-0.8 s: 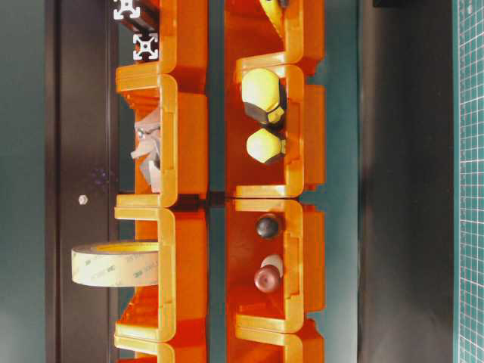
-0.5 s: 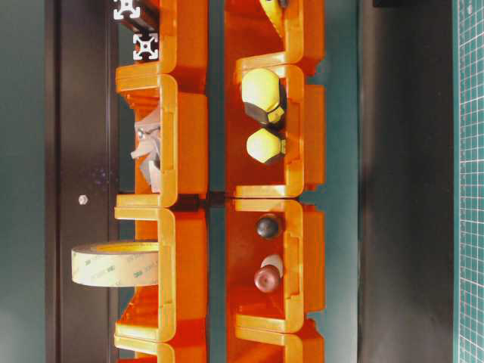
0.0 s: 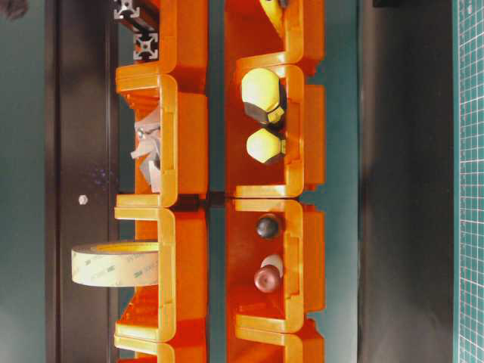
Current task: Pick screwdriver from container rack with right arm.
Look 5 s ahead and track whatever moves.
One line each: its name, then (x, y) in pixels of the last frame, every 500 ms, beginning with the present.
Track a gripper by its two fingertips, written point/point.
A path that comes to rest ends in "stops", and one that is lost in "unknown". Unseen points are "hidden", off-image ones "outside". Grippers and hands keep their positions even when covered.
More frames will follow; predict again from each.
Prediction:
large yellow and black screwdriver: (266, 100) (266, 100) (266, 100) (266, 100) (266, 100) (263, 98) (250, 89) (236, 80) (218, 63) (187, 24) (188, 42)
black robot gripper: (12, 17)/(25, 8) (124, 91)/(131, 76) (144, 79)/(183, 56) (167, 75)/(236, 47) (206, 101)/(290, 82) (223, 103)/(299, 94) (213, 88)/(276, 79) (203, 73)/(254, 64) (195, 61)/(236, 51) outside outside

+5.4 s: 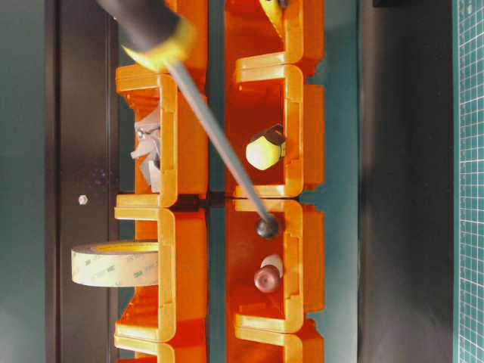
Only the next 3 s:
large yellow and black screwdriver: (168, 59) (331, 114) (468, 162) (477, 187) (481, 265) hidden hidden
black robot gripper: outside outside (444, 158)/(482, 134) (467, 162)/(482, 135) (482, 157)/(482, 111) (482, 140)/(482, 95) (482, 124)/(482, 80)

